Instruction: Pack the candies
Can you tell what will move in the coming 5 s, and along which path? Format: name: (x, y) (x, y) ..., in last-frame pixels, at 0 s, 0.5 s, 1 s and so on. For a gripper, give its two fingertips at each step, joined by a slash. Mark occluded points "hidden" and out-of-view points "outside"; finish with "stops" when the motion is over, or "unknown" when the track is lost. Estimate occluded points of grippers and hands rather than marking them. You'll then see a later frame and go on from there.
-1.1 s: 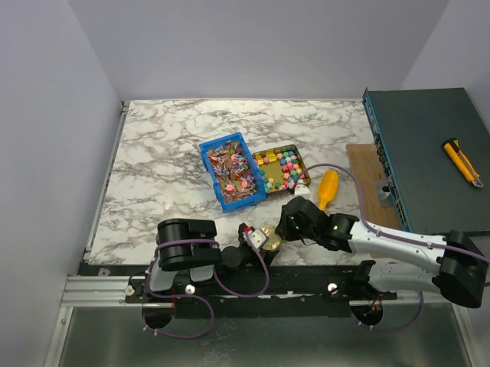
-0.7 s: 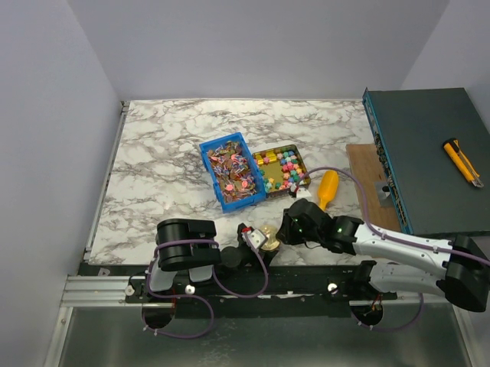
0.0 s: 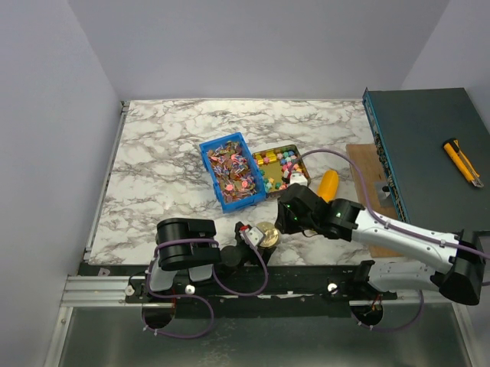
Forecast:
robot's right gripper: (276, 224)/(280, 223) (267, 219)/(271, 218) (265, 223)/(269, 222) (268, 225)/(270, 224) (274, 241)/(276, 240) (274, 234)/(281, 232) (266, 220)/(274, 218) (263, 221)/(269, 218) (264, 221)/(268, 220) (268, 227)/(270, 226) (268, 244)/(271, 243)

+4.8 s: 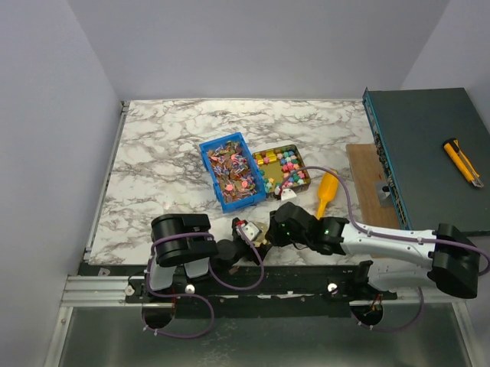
robot's left gripper: (254, 226)/(271, 243) (253, 224)/(271, 238) (251, 224)/(270, 239) (245, 227)/(265, 241) (252, 228)/(272, 242) (258, 227)/(278, 244) (257, 225)/(278, 243) (257, 213)/(279, 232) (234, 183)/(263, 198) (186, 164)/(219, 169) (158, 165)/(191, 163)
robot's right gripper: (266, 237)/(269, 236) (279, 251)/(283, 250) (281, 250)/(290, 248) (280, 249)/(291, 246) (279, 248)/(292, 245) (282, 244)/(296, 241) (289, 237)/(304, 236) (287, 226)/(306, 225) (279, 204)/(307, 199) (274, 179)/(304, 175) (285, 172)/(313, 170)

